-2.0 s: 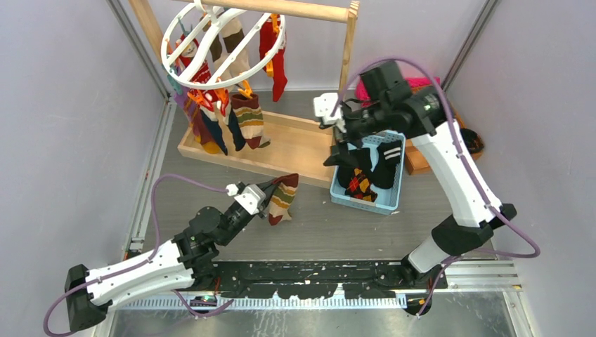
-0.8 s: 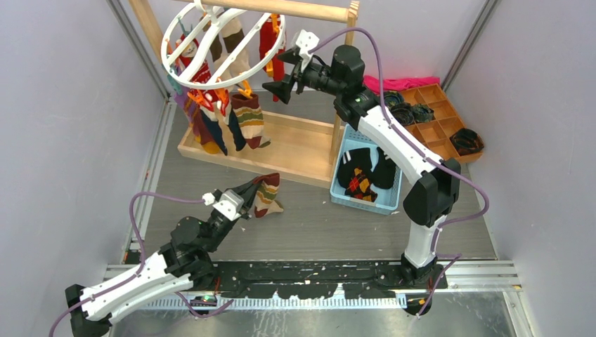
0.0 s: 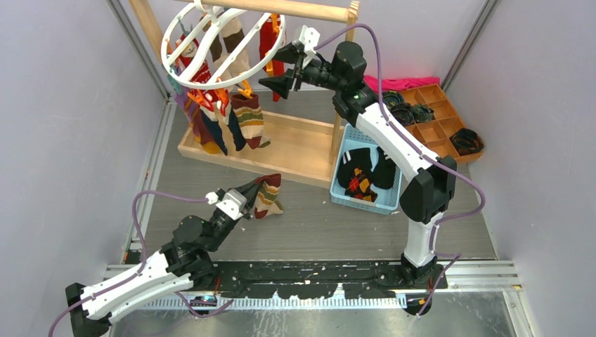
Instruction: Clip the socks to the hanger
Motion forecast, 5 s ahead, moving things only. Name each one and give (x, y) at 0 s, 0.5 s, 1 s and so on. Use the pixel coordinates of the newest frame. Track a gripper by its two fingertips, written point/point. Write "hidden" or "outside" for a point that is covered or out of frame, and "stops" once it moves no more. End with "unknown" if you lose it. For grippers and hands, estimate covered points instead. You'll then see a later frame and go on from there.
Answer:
striped sock with maroon cuff: (268, 195) (268, 195) (272, 175) (276, 154) (280, 135) (277, 126) (276, 125) (275, 124) (273, 122) (279, 128) (281, 128)
robot's left gripper: (262, 178)/(264, 179) (263, 178)/(264, 179) (268, 169)/(269, 170) (265, 133)/(266, 134) (271, 114)/(273, 115) (267, 107)/(268, 107) (265, 104)/(266, 104) (264, 102)/(265, 102) (263, 99)/(264, 99) (269, 106)/(270, 106) (271, 107)/(273, 108)
robot's right gripper: (259, 80)/(267, 56) (260, 73)/(264, 61) (261, 71)/(263, 64) (264, 74)/(267, 68) (264, 78)/(268, 74) (260, 82)/(265, 78) stops

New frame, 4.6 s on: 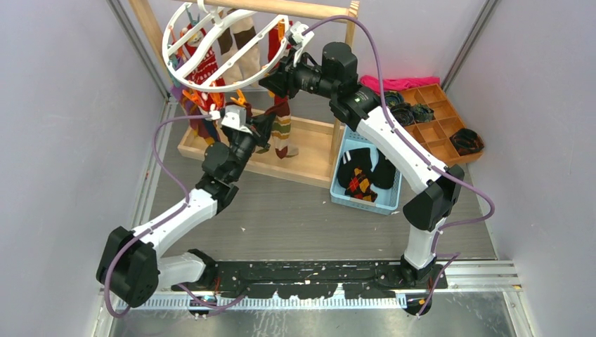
striped sock with maroon cuff: (282, 130) (280, 127) (278, 125) (277, 123) (278, 123) (279, 122) (279, 123) (279, 123) (274, 121) (269, 118) (268, 117)
robot's left gripper: (271, 112)/(272, 112) (271, 104)/(273, 105) (271, 103)/(272, 104) (266, 100)/(267, 100) (268, 101)/(269, 102) (265, 99)/(266, 99) (267, 99)/(268, 99) (267, 99)/(268, 99) (260, 97)/(270, 100) (236, 113)/(258, 121) (245, 169)/(265, 180)
robot's right gripper: (260, 82)/(264, 77) (259, 83)/(263, 78) (258, 84)/(262, 79) (260, 83)/(263, 79) (260, 84)/(263, 79) (260, 85)/(264, 79) (260, 85)/(264, 80) (258, 94)/(267, 80) (268, 98)/(281, 76) (295, 141)/(301, 114) (356, 162)/(371, 137)

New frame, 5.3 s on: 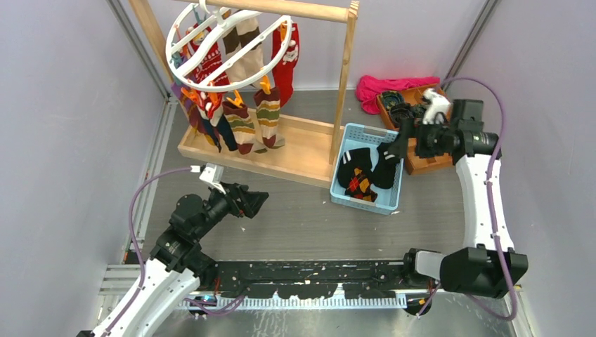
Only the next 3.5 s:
robot's left gripper: (248, 187)/(267, 192) (215, 166)/(243, 167) (171, 165)/(194, 148) (170, 170)/(196, 154) (173, 165)/(203, 155) (177, 164)/(207, 156) stops
robot's right gripper: (389, 150)/(414, 149) (421, 117)/(445, 130) (420, 104)/(441, 119) (424, 111)/(445, 128) (420, 110)/(442, 124) (415, 112)/(436, 126) stops

